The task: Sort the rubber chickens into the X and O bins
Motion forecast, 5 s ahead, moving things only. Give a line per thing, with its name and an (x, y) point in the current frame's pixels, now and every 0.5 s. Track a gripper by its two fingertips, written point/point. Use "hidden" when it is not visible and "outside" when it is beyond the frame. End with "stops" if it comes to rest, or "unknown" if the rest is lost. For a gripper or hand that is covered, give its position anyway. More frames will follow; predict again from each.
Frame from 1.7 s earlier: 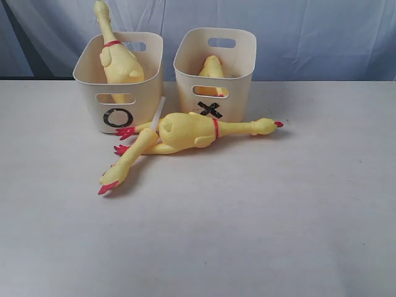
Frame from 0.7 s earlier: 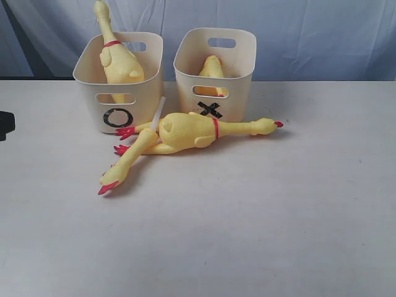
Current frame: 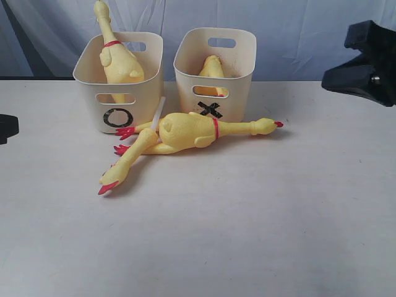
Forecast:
rubber chicken head and neck with white tube: (130, 156) (130, 156) (130, 156) (130, 156) (130, 156) (130, 156) (128, 156) (127, 157) (124, 129) (120, 100) (129, 71)
robot's right gripper: (325, 78)/(325, 78) (244, 104)/(244, 104) (168, 131)/(168, 131) (151, 153)/(151, 153) (129, 154)/(138, 159) (111, 150)/(140, 166) (110, 152)/(129, 165) (111, 159)/(120, 166) (102, 137)/(111, 144) (94, 109)/(103, 116) (116, 72)/(125, 78)

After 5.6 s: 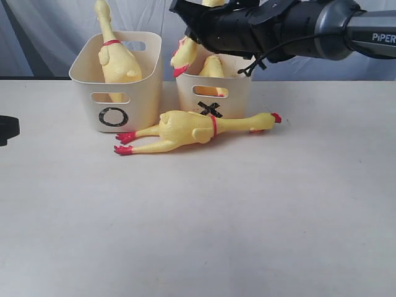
rubber chicken head and neck with white tube: (197, 31) (205, 36) (213, 41) (220, 46) (228, 56) (231, 64) (229, 68) stops
robot's left gripper: (17, 124)/(17, 124) (17, 124)/(17, 124) (17, 124)/(17, 124) (17, 124)/(17, 124) (17, 124)/(17, 124) (17, 124)/(17, 124) (17, 124)/(17, 124) (17, 124)/(17, 124) (31, 126)/(32, 126) (42, 118)/(42, 118) (50, 103)/(50, 103)
robot's right gripper: (186, 34)/(195, 39) (210, 11)/(219, 14) (216, 29)/(225, 29) (218, 37)/(227, 36) (233, 50)/(242, 50) (225, 58)/(248, 58) (225, 35)/(252, 35) (243, 21)/(245, 21) (282, 21)/(284, 21) (295, 45)/(298, 45) (285, 93)/(285, 93)

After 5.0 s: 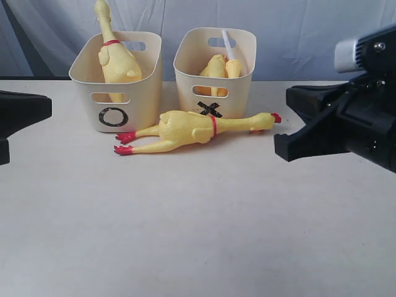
whole yellow rubber chicken: (194, 129) (194, 129) (194, 129) (194, 129) (194, 129) (194, 129) (194, 129) (194, 129) (196, 129) (200, 131) (209, 137)
robot's left gripper: (50, 103)/(50, 103) (77, 105)/(86, 113) (160, 113)/(173, 140) (216, 116)/(224, 142) (246, 123)/(250, 148) (273, 113)/(276, 136) (267, 110)/(270, 133) (261, 110)/(264, 132) (261, 114)/(264, 130) (273, 126)/(274, 132) (285, 123)/(288, 129)
robot's right gripper: (285, 93)/(285, 93) (281, 107)/(281, 107) (315, 101)/(315, 101) (329, 99)/(329, 99) (351, 100)/(351, 100) (352, 101)/(352, 101) (352, 101)/(352, 101) stops

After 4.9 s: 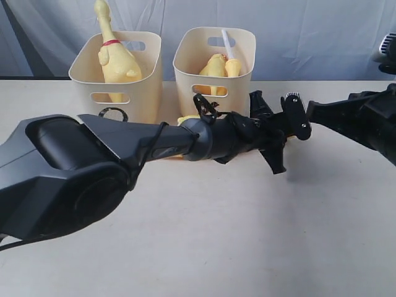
whole yellow rubber chicken: (209, 136) (209, 139) (211, 139) (209, 125) (185, 92) (124, 38) (32, 15) (28, 22) (45, 14) (52, 9) (69, 13)
robot's left gripper: (284, 127)/(286, 133) (266, 100)/(270, 106) (280, 100)/(284, 105) (274, 62)/(279, 67) (259, 4)/(265, 9) outside outside outside outside outside outside
robot's right gripper: (348, 101)/(348, 101) (369, 97)/(369, 97) outside outside outside outside (388, 106)/(388, 106) (360, 102)/(360, 102) (351, 100)/(351, 100) (341, 100)/(341, 100) (334, 102)/(334, 102)

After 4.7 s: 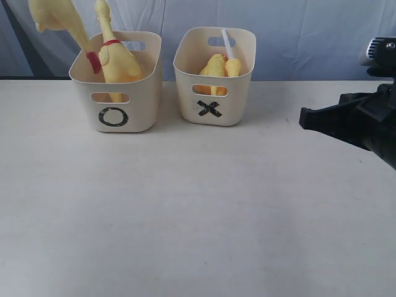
whole yellow rubber chicken: (54, 9) (79, 18) (105, 32) (111, 38) (116, 40) (117, 35) (129, 46) (131, 50) (143, 49) stops
robot's right gripper: (339, 101)/(339, 101) (330, 102)/(330, 102) (328, 103)/(328, 103) stops

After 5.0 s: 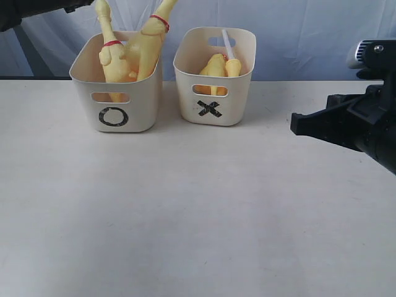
robot's left gripper: outside outside (67, 7)/(67, 7) (26, 13)/(26, 13) outside outside outside outside outside outside outside
robot's right gripper: (327, 102)/(327, 102) (327, 102)/(327, 102) (327, 102)/(327, 102) (328, 105)/(328, 105) (309, 106)/(309, 106) (309, 71)/(309, 71) (347, 37)/(347, 37) outside outside outside outside

